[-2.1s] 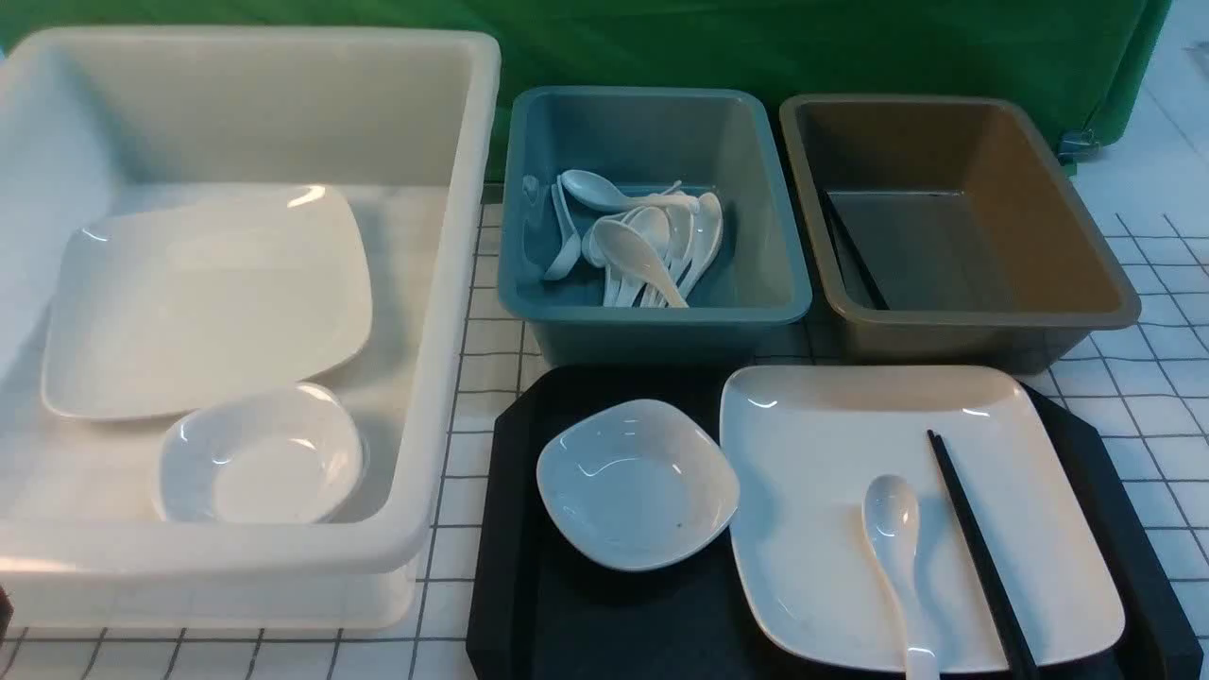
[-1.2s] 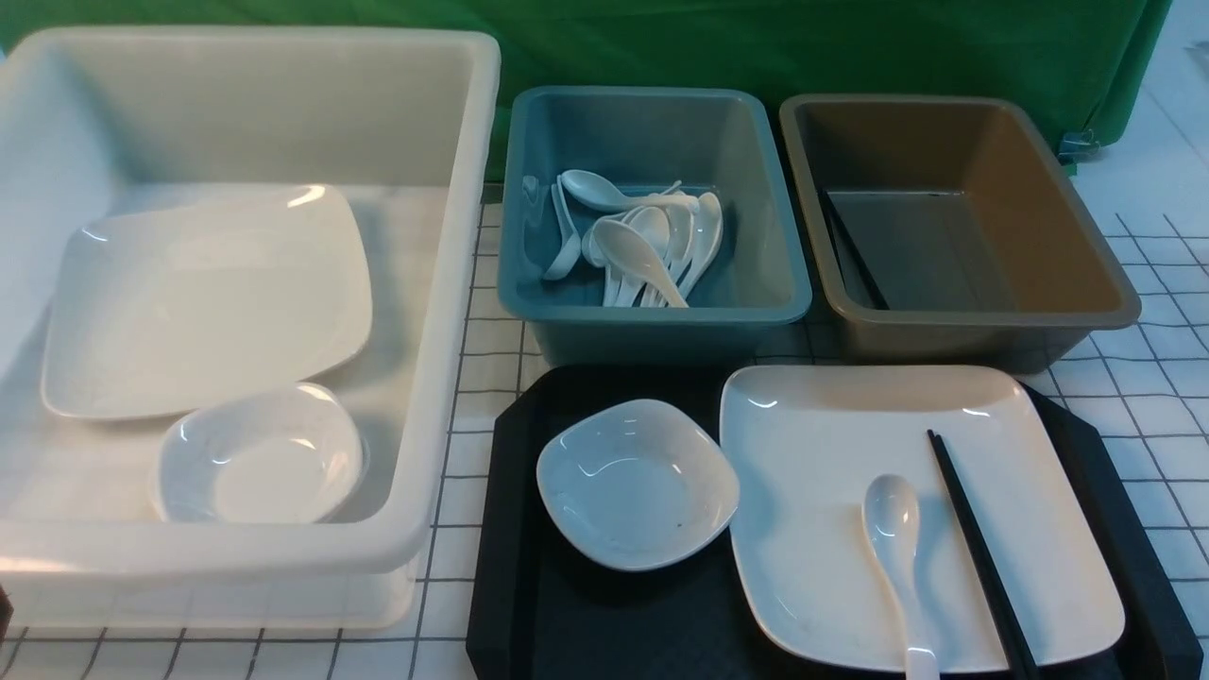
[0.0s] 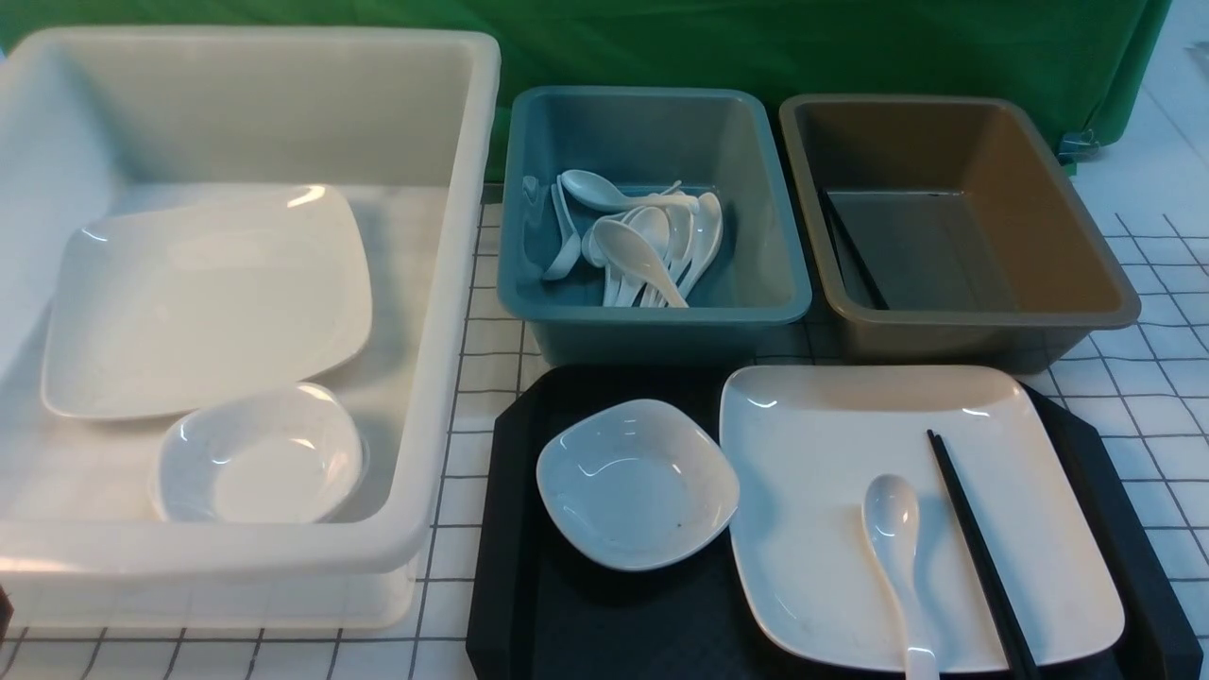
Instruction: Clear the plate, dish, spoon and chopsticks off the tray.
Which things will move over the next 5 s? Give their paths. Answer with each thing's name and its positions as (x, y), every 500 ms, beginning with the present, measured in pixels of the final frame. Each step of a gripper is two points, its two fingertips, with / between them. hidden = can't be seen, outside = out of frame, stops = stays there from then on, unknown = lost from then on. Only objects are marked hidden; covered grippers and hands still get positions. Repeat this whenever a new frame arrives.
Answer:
black chopsticks: (984, 559) (984, 559) (984, 559) (984, 559) (984, 559) (984, 559) (970, 469) (948, 333) (925, 197) (884, 220) (865, 255)
robot's right gripper: outside outside outside outside (1042, 568)/(1098, 565) (980, 567)/(1032, 550) (983, 578)/(1005, 570) (999, 324)/(1025, 317) (909, 119)/(931, 118) (907, 228)/(942, 227) (1054, 282)/(1060, 281)

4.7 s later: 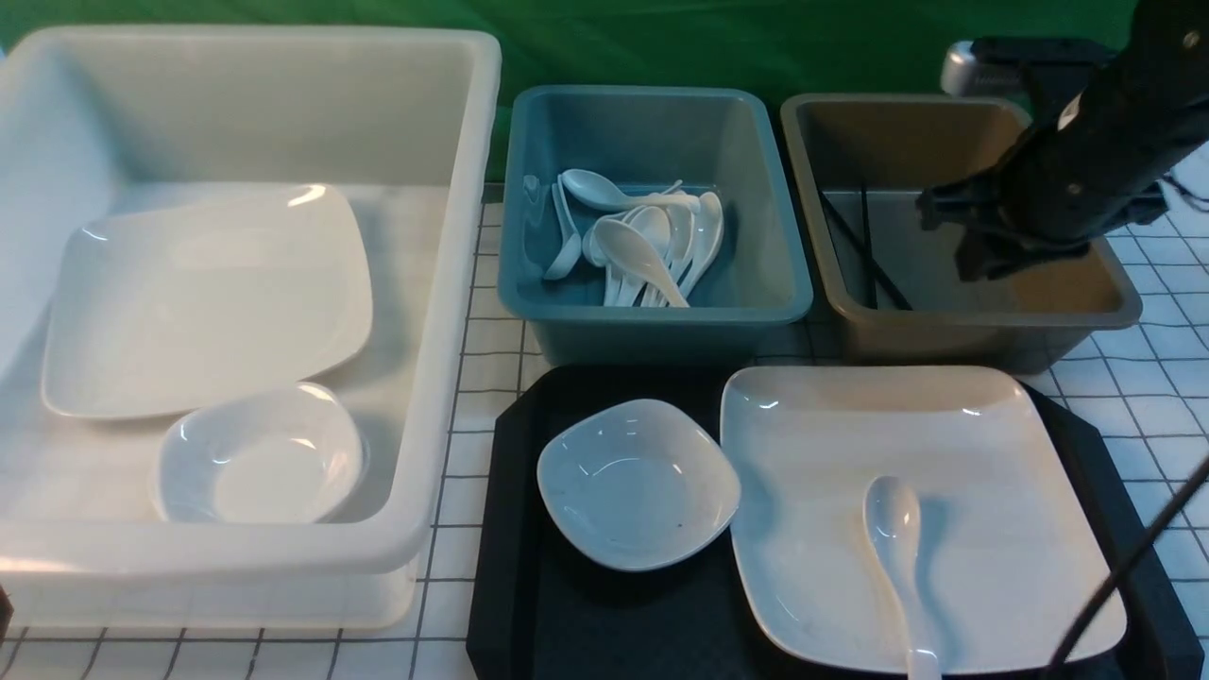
white soup spoon: (901, 567) (901, 567) (901, 567) (898, 569) (808, 382) (702, 226) (676, 276) stops
robot's left gripper: outside outside outside outside outside outside outside outside outside outside (29, 576)/(31, 573)
robot's right gripper: (955, 231)/(983, 228) (1015, 402)/(1022, 400) (875, 530)/(936, 516) (862, 581)/(907, 571) (821, 391)/(851, 386) (661, 186)/(691, 181) (713, 171)/(751, 156) (918, 28)/(923, 26) outside outside outside

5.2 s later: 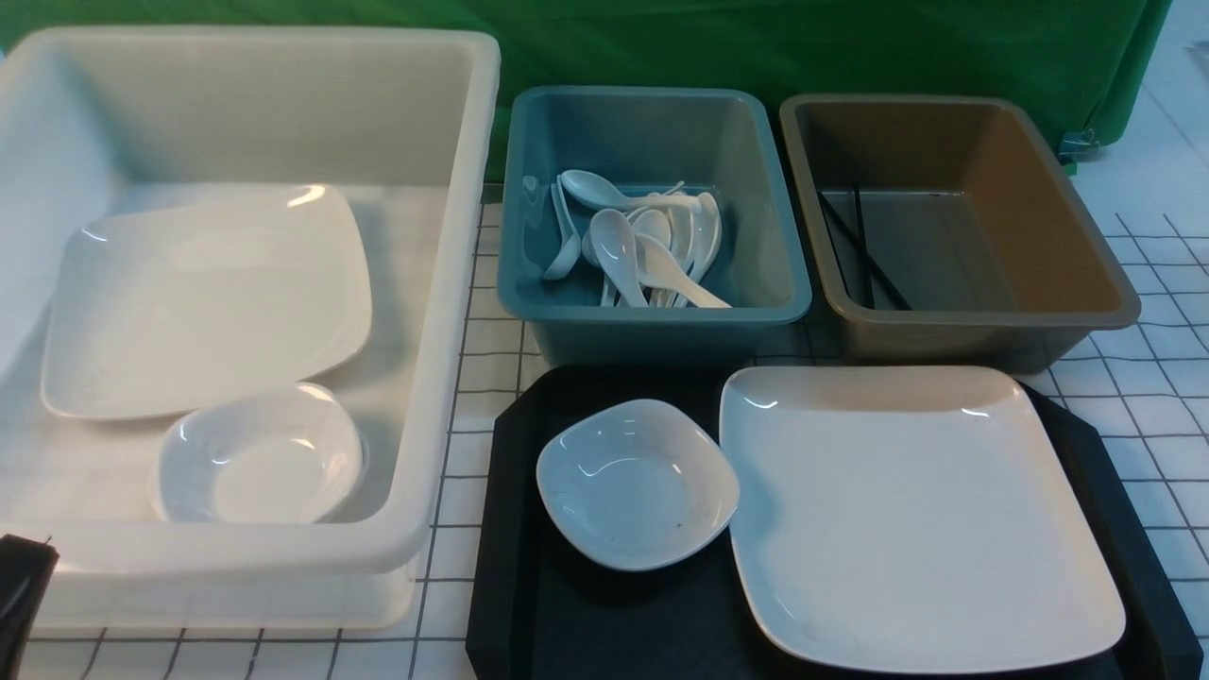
small white dish: (637, 484) (637, 484) (637, 484) (637, 484) (637, 484) hidden hidden (616, 480) (406, 246) (182, 355) (234, 443)
robot's left gripper: (26, 557)/(24, 554) outside (298, 319)/(302, 318) (675, 571)/(697, 581) (658, 551)/(706, 613) (650, 541)/(681, 587) (657, 547)/(667, 561) (691, 484)/(693, 486) (510, 167)/(513, 168) (158, 346)/(162, 346) (302, 409)/(305, 409)

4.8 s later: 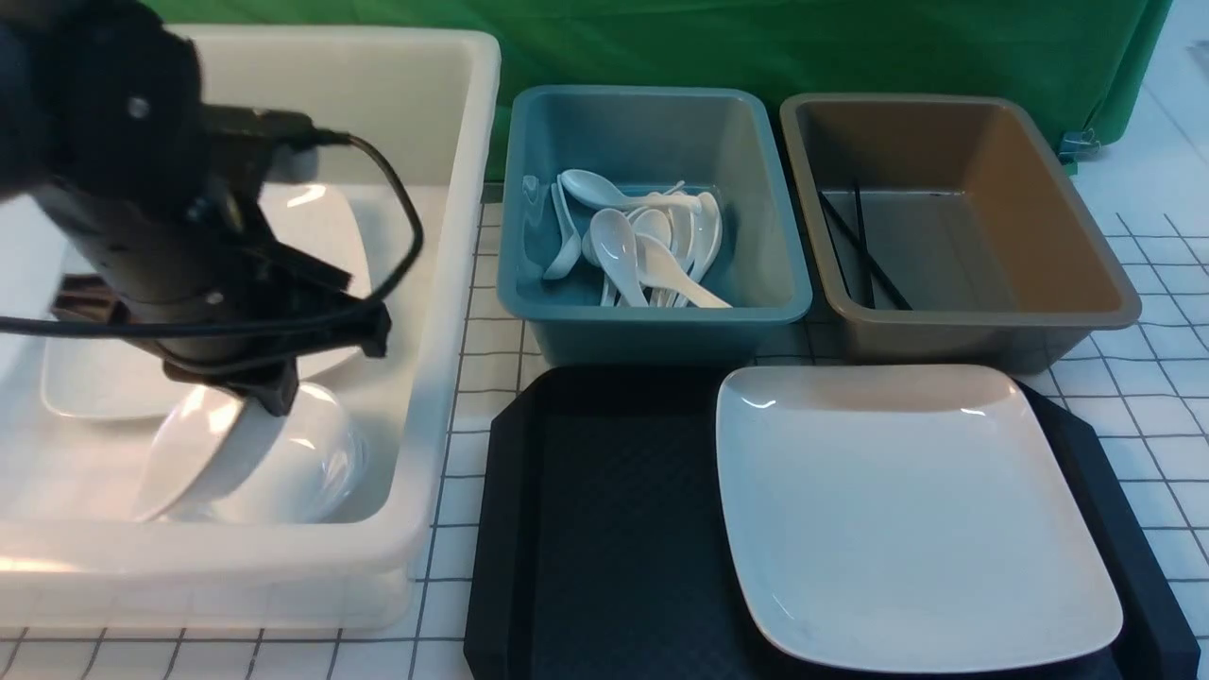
small white dish: (217, 440) (259, 448) (260, 444) (252, 449) (252, 455) (286, 452) stops
large white plastic tub: (212, 317) (212, 317) (212, 317) (212, 317) (212, 317) (239, 323) stops
robot's left gripper: (273, 384)/(276, 385) (326, 397)/(330, 397) (297, 387)/(356, 392) (209, 326)/(286, 341) (271, 367)/(313, 375) (701, 479)/(714, 481) (669, 441)/(726, 451) (739, 594)/(813, 601) (730, 618)/(812, 625) (767, 602)/(811, 601) (816, 513)/(819, 513)

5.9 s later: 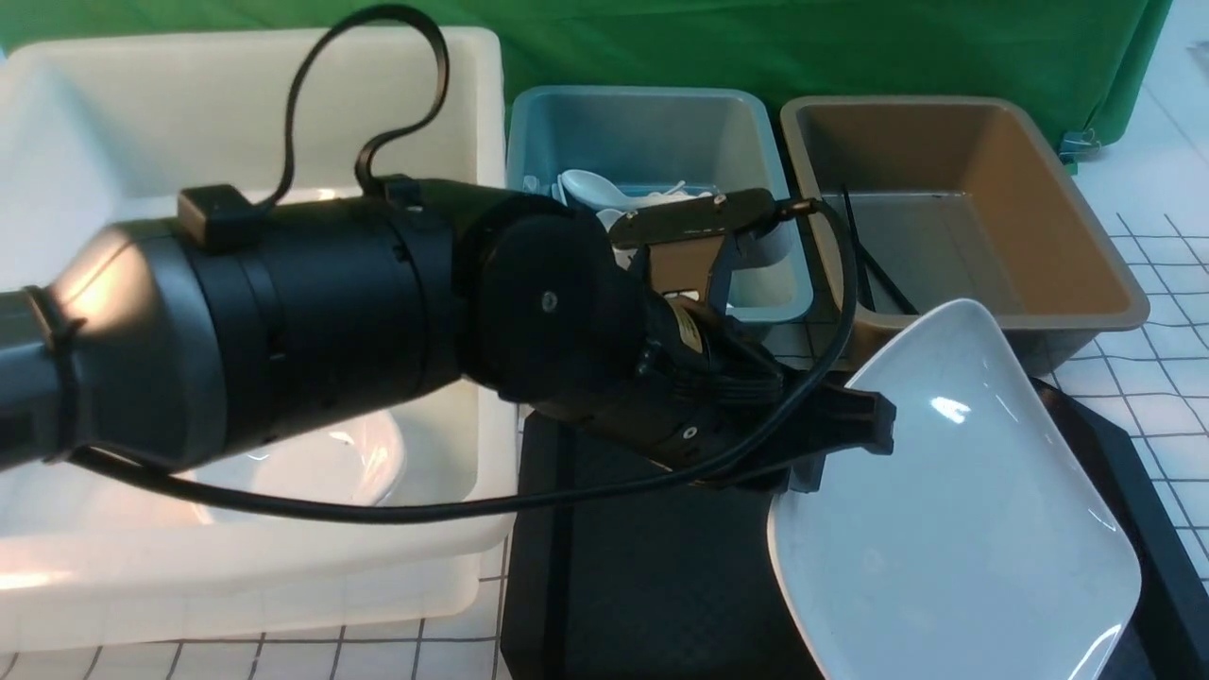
white square plate: (954, 529) (918, 552) (916, 568) (914, 578) (914, 578) (913, 579) (912, 580) (911, 581) (920, 565) (917, 491) (832, 336)
robot's left gripper: (802, 466)/(807, 466) (753, 505)/(757, 505) (742, 533)/(745, 533) (741, 533)/(745, 533) (741, 533)/(744, 533) (741, 532)/(745, 533) (745, 552)/(749, 553) (781, 590)/(816, 597) (796, 600)/(821, 603) (816, 517)/(828, 519) (700, 333)/(711, 330)
robot's right gripper: outside outside outside (1148, 645)/(1162, 650) outside (1102, 667)/outside (1107, 661)/(1129, 672) (1112, 652)/(1129, 660) (1109, 649)/(1124, 655) (1109, 571)/(1153, 585) outside

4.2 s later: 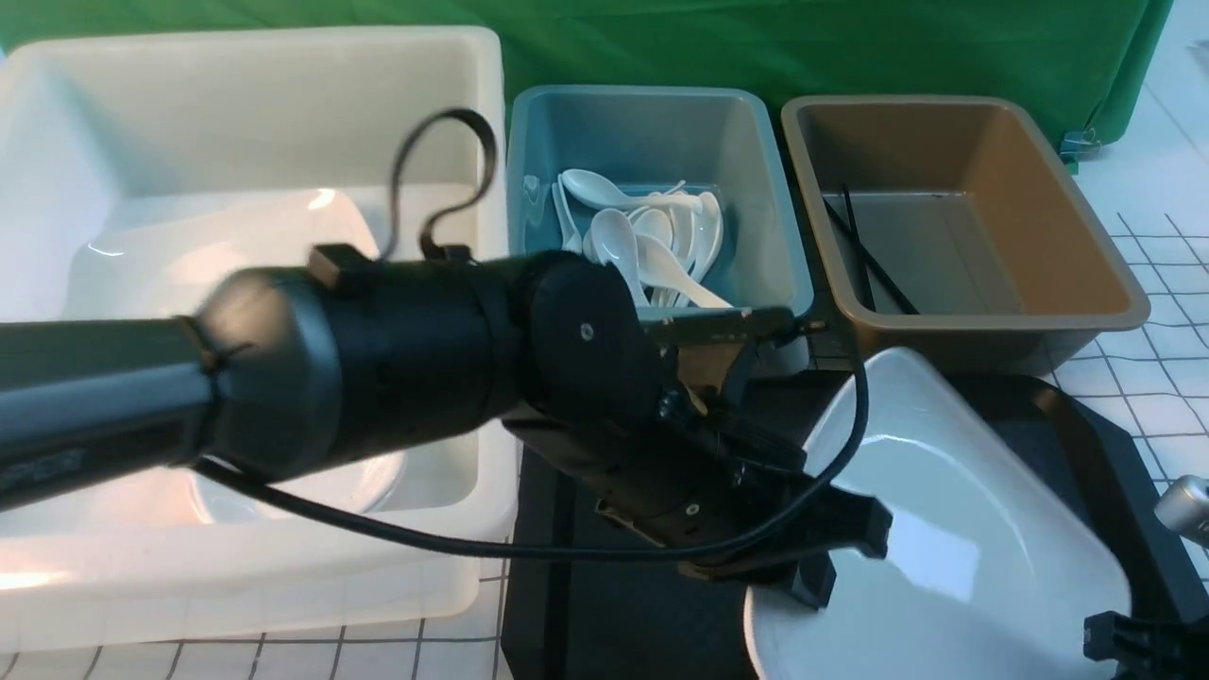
white square plate: (929, 553) (908, 450) (699, 193) (161, 66) (166, 174) (227, 223) (219, 276) (232, 306) stops
robot's left gripper: (802, 587)/(822, 590) (810, 495)/(822, 496) (531, 183)/(540, 178) outside (37, 217)/(43, 209) (117, 267)/(127, 256) (68, 319)/(126, 280) (5, 303)/(72, 273) (69, 449)/(69, 449) (106, 457)/(107, 457) (54, 361)/(55, 361)
robot's right gripper: (1109, 650)/(1124, 656) (1141, 490)/(1194, 504) outside outside outside outside outside outside outside outside outside

